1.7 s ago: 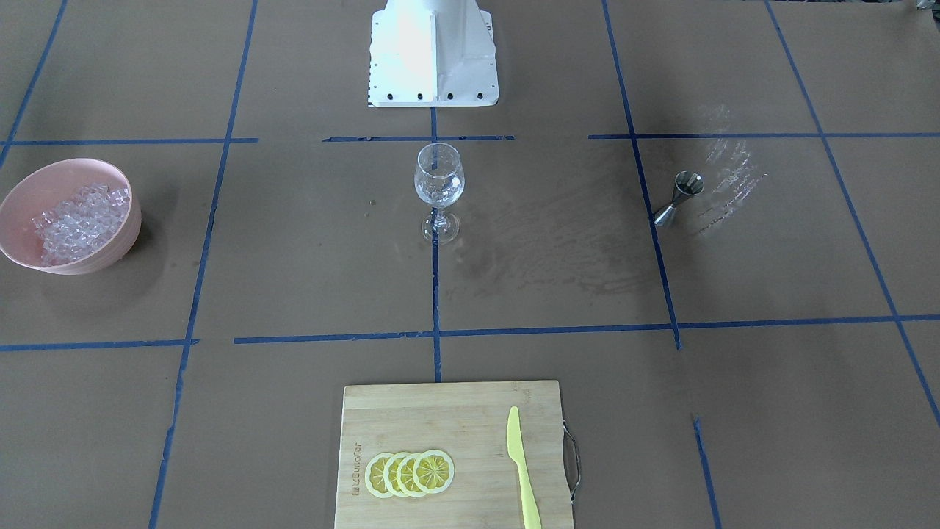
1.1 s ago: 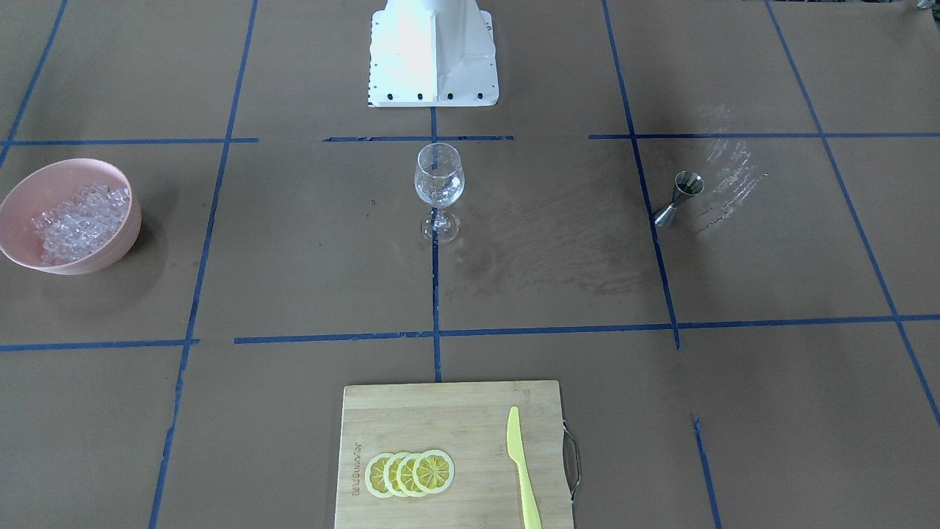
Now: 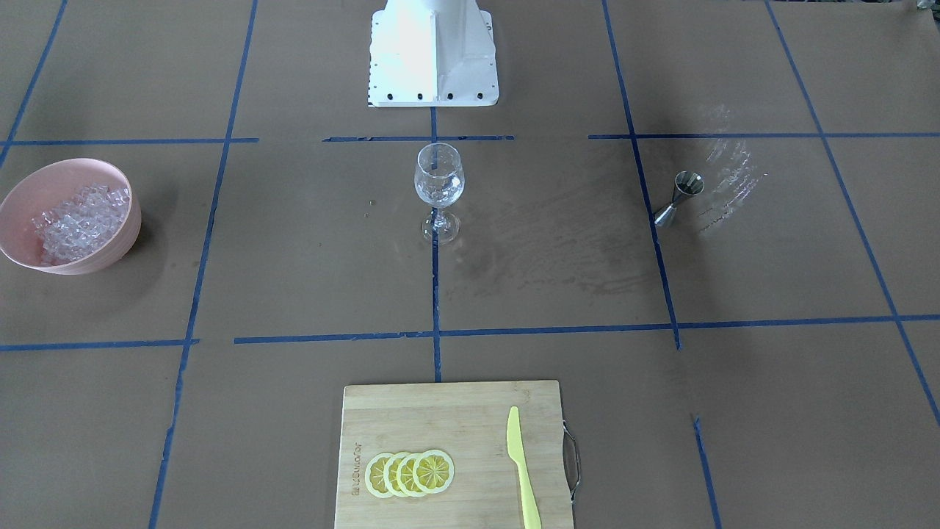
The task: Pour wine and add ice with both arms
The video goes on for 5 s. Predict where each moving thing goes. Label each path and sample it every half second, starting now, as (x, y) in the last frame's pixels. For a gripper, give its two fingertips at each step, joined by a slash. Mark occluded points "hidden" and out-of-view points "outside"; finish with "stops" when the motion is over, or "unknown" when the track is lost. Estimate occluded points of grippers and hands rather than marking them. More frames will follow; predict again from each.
robot's left gripper: outside outside outside (897, 210)/(832, 186) (797, 217)/(737, 199) (748, 208)/(691, 198) (735, 204)/(680, 199) (723, 200)/(671, 196) (713, 196)/(662, 192) (710, 201)/(660, 198) (704, 207)/(656, 205)

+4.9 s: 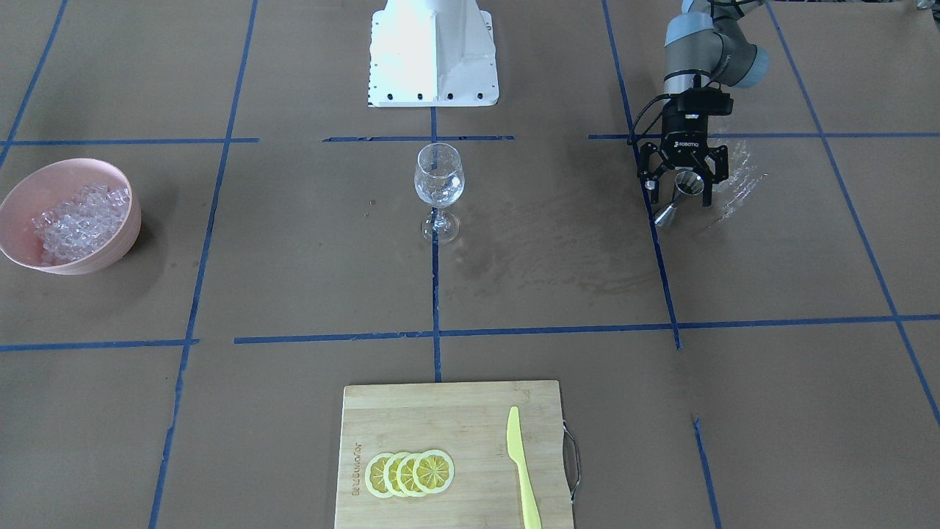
steel jigger: (679, 198) (679, 198) (679, 198) (679, 198) (679, 198) (679, 198) (677, 198) (676, 198) (669, 192) (658, 180) (642, 171)
robot's left gripper: (705, 206)/(657, 204) (693, 211)/(664, 209) (689, 210)/(661, 208) (692, 212)/(665, 209) (692, 212)/(665, 210) (689, 211)/(662, 209) (686, 211)/(660, 208) (677, 210)/(666, 209) (676, 205)/(665, 203) (671, 192)/(659, 189) (647, 185)/(635, 182)

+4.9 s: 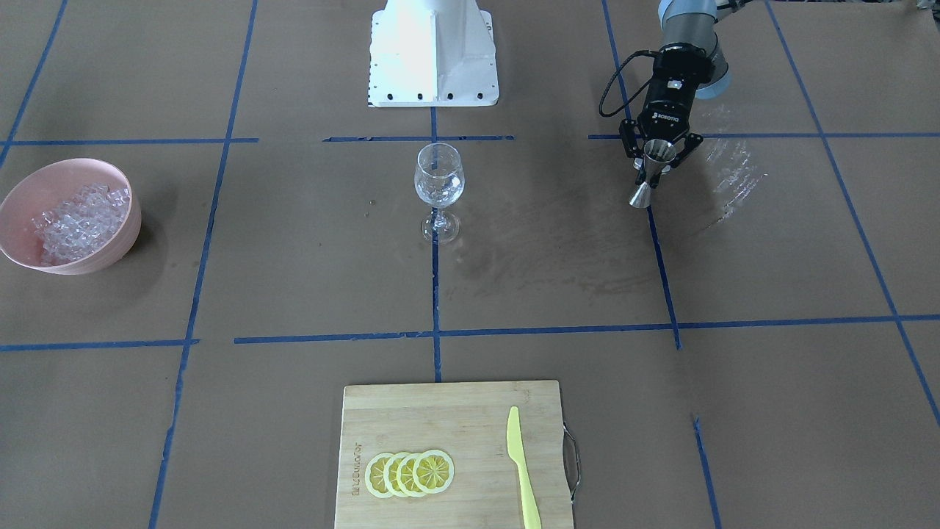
steel jigger: (651, 172) (620, 167) (589, 163) (553, 166) (520, 170) (501, 169) (488, 169) (488, 168) (487, 167) (483, 163) (480, 160)
robot's left gripper: (654, 187)/(641, 184) (631, 182)/(619, 178) (593, 178)/(581, 175) (552, 180)/(539, 177) (530, 185)/(518, 183) (510, 185)/(499, 184) (497, 184)/(487, 184) (497, 179)/(489, 181) (494, 176)/(489, 180) (489, 172)/(487, 177) (486, 169)/(487, 176)

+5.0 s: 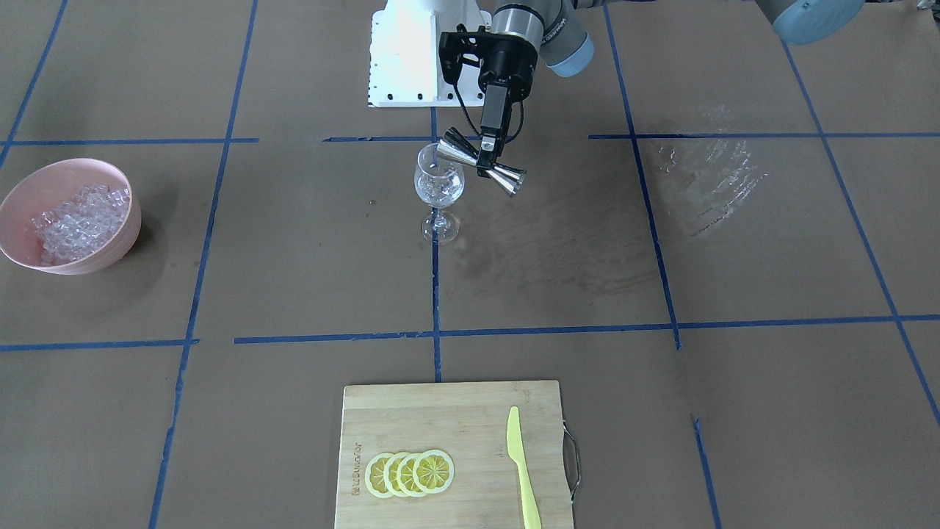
steel jigger: (480, 160) (480, 151) (480, 141) (494, 139) (511, 141) (529, 147) (572, 158) (614, 169) (650, 180) (668, 192) (686, 204)
robot's left gripper: (486, 169)/(487, 176) (480, 166)/(483, 173) (483, 154)/(483, 162) (509, 143)/(502, 150) (517, 154)/(505, 155) (533, 164)/(520, 162) (566, 179)/(553, 176) (609, 189)/(597, 184) (647, 195)/(636, 191) (666, 209)/(655, 206) (683, 218)/(672, 215)

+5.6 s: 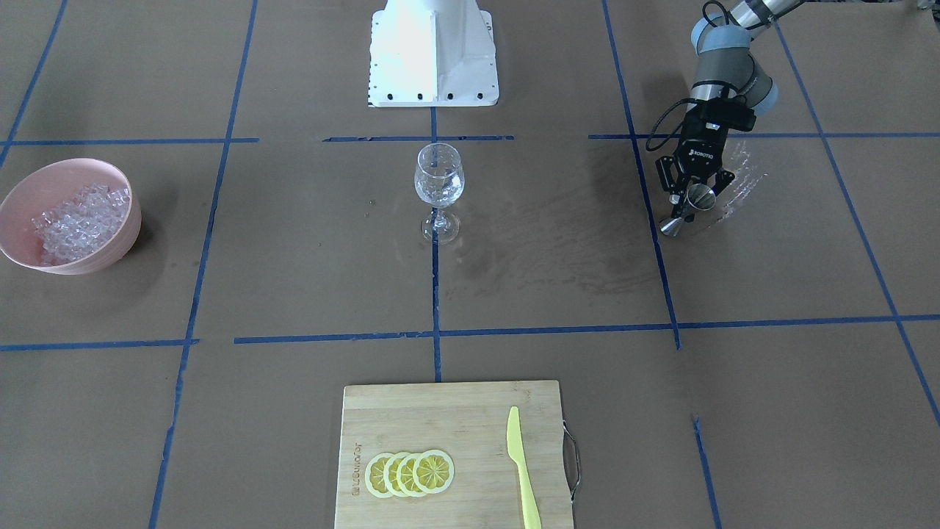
robot's left gripper: (687, 222)/(676, 219) (687, 222)/(675, 219) (685, 222)/(674, 219) (683, 222)/(671, 219) (688, 222)/(663, 216) (704, 216)/(655, 203) (721, 214)/(669, 202) (770, 238)/(710, 224) (871, 297)/(798, 282) outside/(933, 263) outside

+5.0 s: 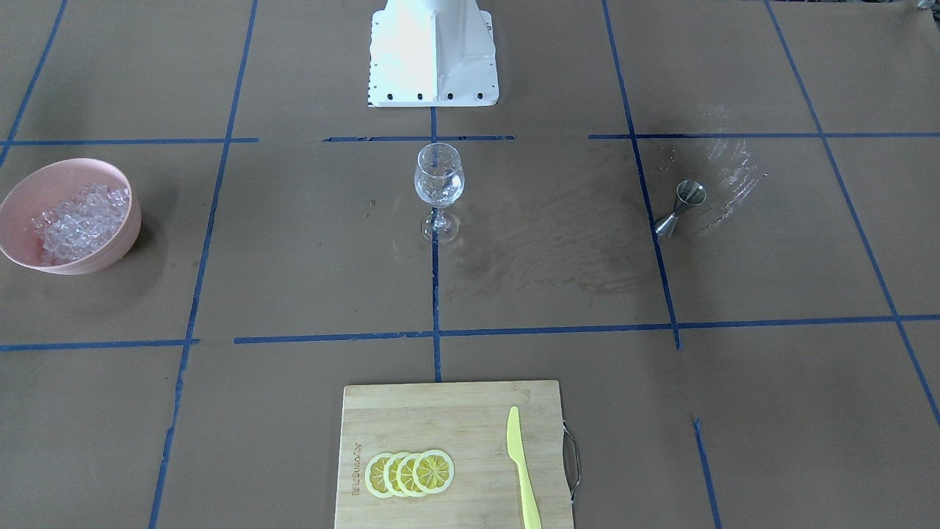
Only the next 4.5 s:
clear ice cube: (70, 226) (70, 226) (70, 226) (70, 226) (70, 226) (70, 226) (70, 226) (74, 226) (98, 222) (123, 218)
robot's right gripper: outside outside (17, 202)/outside (84, 209)/(21, 217) (94, 205)/(38, 220) (90, 210)/(38, 228) (88, 217)/(44, 233) (85, 220)/(60, 229) (87, 211)/(73, 217) (129, 214)/(114, 220)

